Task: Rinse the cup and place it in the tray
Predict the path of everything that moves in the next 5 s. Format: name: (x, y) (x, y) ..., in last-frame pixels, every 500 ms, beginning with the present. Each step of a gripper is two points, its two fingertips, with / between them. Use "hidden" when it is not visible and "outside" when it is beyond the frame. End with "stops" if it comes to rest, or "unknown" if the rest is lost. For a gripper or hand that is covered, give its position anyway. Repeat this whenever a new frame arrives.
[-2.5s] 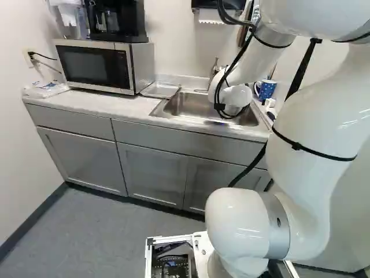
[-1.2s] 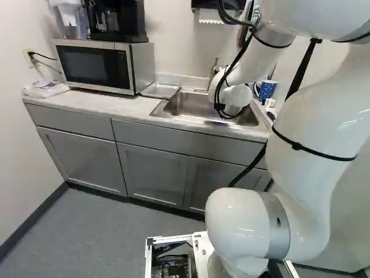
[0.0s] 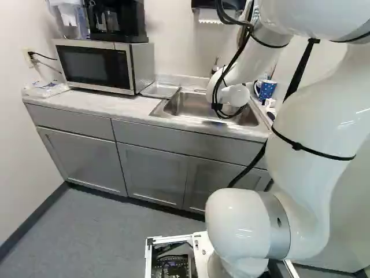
robot gripper: (213, 94)/(225, 96) (210, 94)/(222, 95) (207, 93)/(219, 94) (206, 89)/(218, 91) (204, 86)/(217, 87) (205, 84)/(217, 86) (206, 82)/(217, 86) (206, 80)/(217, 86) (208, 79)/(217, 87) (210, 77)/(217, 88) (212, 77)/(217, 88)

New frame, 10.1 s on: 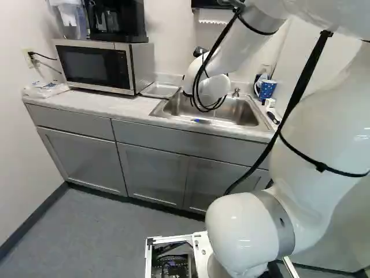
robot gripper: (205, 81)/(217, 85) (204, 82)/(217, 84) (197, 79)/(210, 81) (185, 75)/(198, 76) (174, 74)/(187, 75) (165, 74)/(178, 76) (161, 79)/(173, 80) (159, 81)/(172, 82) (159, 81)/(172, 82) (157, 81)/(175, 82) (157, 79)/(175, 81)

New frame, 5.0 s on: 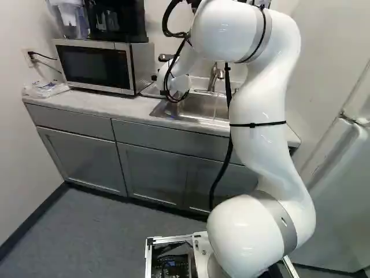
robot gripper: (157, 79)/(175, 81) (158, 72)/(176, 74) (159, 67)/(177, 69) (161, 63)/(179, 65) (168, 59)/(186, 61) (176, 55)/(194, 57) (183, 51)/(201, 53) (191, 50)/(209, 52) (197, 52)/(215, 54) (199, 53)/(217, 54) (200, 53)/(218, 55)

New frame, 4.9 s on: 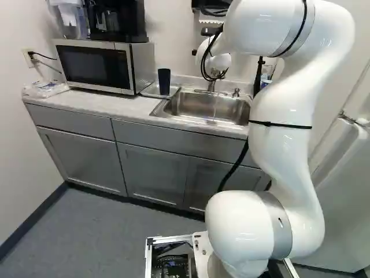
robot gripper: (200, 53)/(218, 55) (200, 53)/(218, 55) (200, 53)/(218, 55) (200, 53)/(218, 55) (201, 52)/(219, 54) (201, 52)/(219, 54) (203, 49)/(221, 51) (206, 51)/(224, 50) (210, 57)/(227, 51) (213, 64)/(227, 56) (215, 69)/(227, 60)

